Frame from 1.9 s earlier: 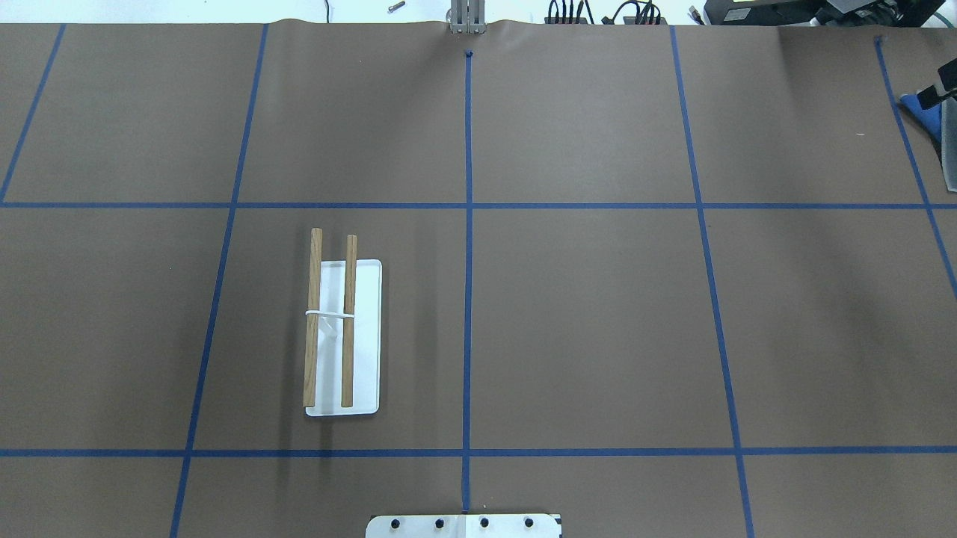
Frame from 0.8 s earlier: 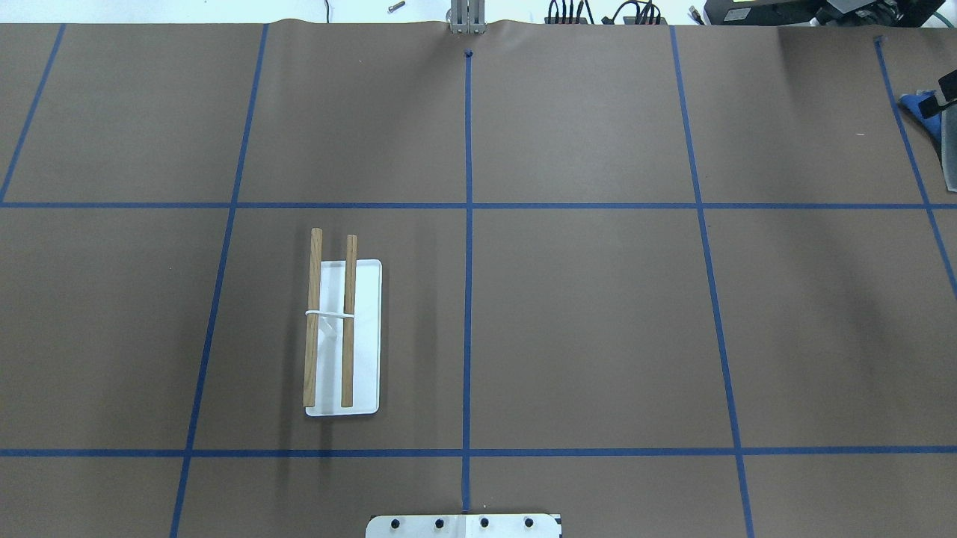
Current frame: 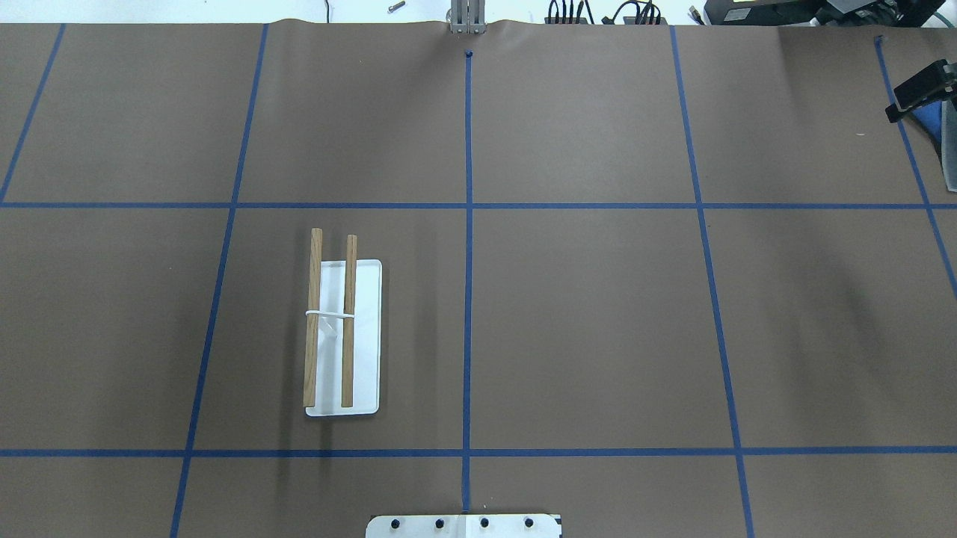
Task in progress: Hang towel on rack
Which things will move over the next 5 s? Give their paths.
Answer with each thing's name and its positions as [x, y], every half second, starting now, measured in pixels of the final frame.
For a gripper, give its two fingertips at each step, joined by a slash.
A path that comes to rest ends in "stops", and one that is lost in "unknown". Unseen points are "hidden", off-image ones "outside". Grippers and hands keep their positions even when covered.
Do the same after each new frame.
blue and grey towel: [941, 130] [941, 130] [941, 130] [941, 130] [941, 130] [941, 130] [939, 127] [938, 125] [921, 115] [869, 96] [818, 77]
robot's left gripper: outside outside outside outside outside outside outside outside outside outside [24, 105]/[74, 81]
robot's right gripper: [892, 114]/[953, 103] [882, 90]/[942, 74] [900, 107]/[951, 93] [935, 113]/outside [946, 114]/outside [945, 125]/outside [947, 144]/outside outside [953, 116]/[955, 116] [929, 45]/[930, 45] [830, 36]/[832, 36]

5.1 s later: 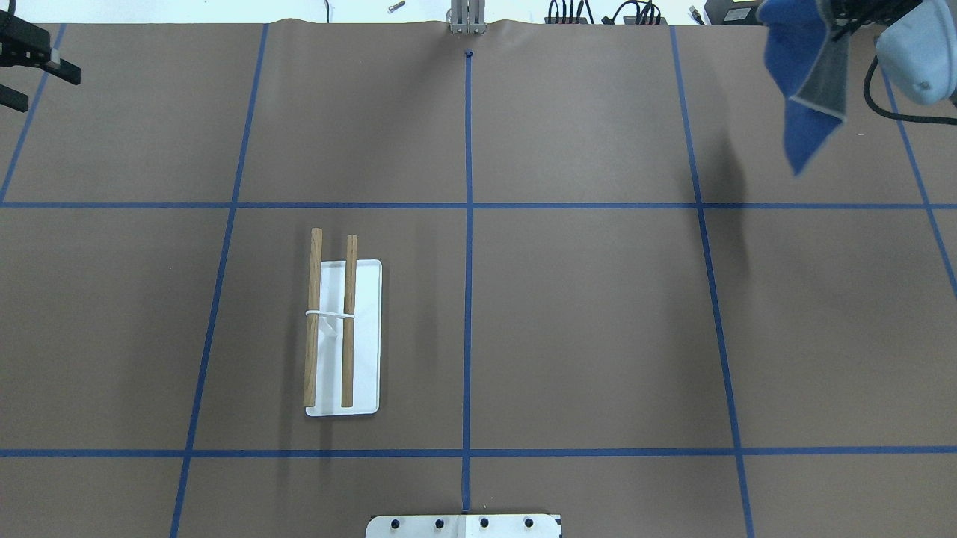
blue and grey towel: [806, 73] [645, 94] [567, 115] [465, 114] [433, 97] [428, 88] [427, 89] [415, 117] [399, 159] [382, 202] [394, 226]
robot's left gripper: [49, 102]/[99, 74] [192, 121]/[242, 81] [290, 134]/[328, 75] [367, 140]/[380, 67] [400, 161]/[403, 87] [399, 163]/[401, 96] [394, 145]/[394, 132] [391, 138]/[391, 137] [389, 129]/[389, 128] [376, 169]/[377, 168] [383, 214]/[383, 214]
robot's right gripper: [800, 40]/[802, 40] [666, 54]/[668, 55] [552, 71]/[554, 72] [473, 55]/[475, 56] [428, 28]/[429, 29] [423, 21]/[425, 23] [423, 19]/[424, 20] [438, 32]/[455, 47] [460, 39]/[516, 86] [467, 25]/[531, 76] [520, 42]/[583, 88]

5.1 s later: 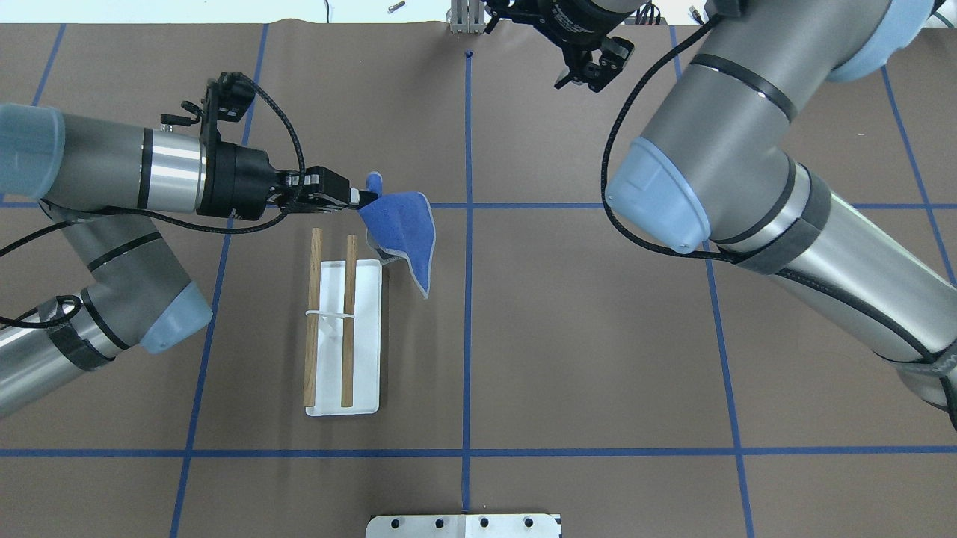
blue and grey towel: [401, 229] [364, 297] [338, 304] [316, 308] [308, 310] [305, 312] [318, 312] [338, 311] stops
robot's left gripper: [387, 223]/[387, 223] [336, 266]/[336, 266] [289, 279]/[289, 279] [251, 270]/[251, 270] [238, 271]/[238, 271] [224, 279]/[227, 276] [201, 268]/[215, 251] [159, 201]/[173, 176] [76, 139]/[96, 111] outside/[12, 86] outside
robot's right gripper: [539, 49]/[602, 93] [620, 73]/[683, 106] [630, 75]/[693, 106] [636, 79]/[699, 109] [638, 79]/[701, 110] [641, 72]/[705, 104] [651, 72]/[715, 104] [704, 76]/[769, 103] [787, 85]/[853, 103] [869, 98]/[938, 109] [941, 109]/outside

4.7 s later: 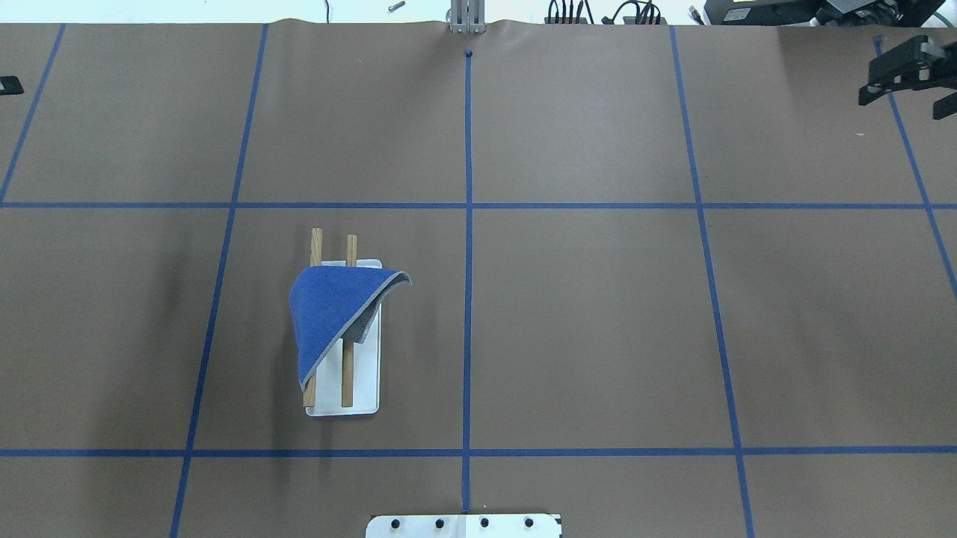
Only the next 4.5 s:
robot's right gripper: [901, 102]/outside outside outside outside outside outside outside stops

